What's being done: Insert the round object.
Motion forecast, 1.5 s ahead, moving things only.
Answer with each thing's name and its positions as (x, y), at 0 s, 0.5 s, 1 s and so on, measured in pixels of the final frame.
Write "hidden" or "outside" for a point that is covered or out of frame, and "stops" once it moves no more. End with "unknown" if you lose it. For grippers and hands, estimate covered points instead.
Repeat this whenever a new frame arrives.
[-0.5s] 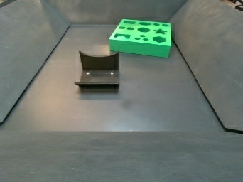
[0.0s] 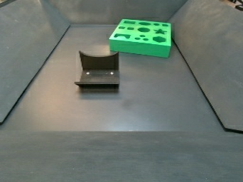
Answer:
purple cylinder: hidden (141, 4) (144, 14) (145, 17)

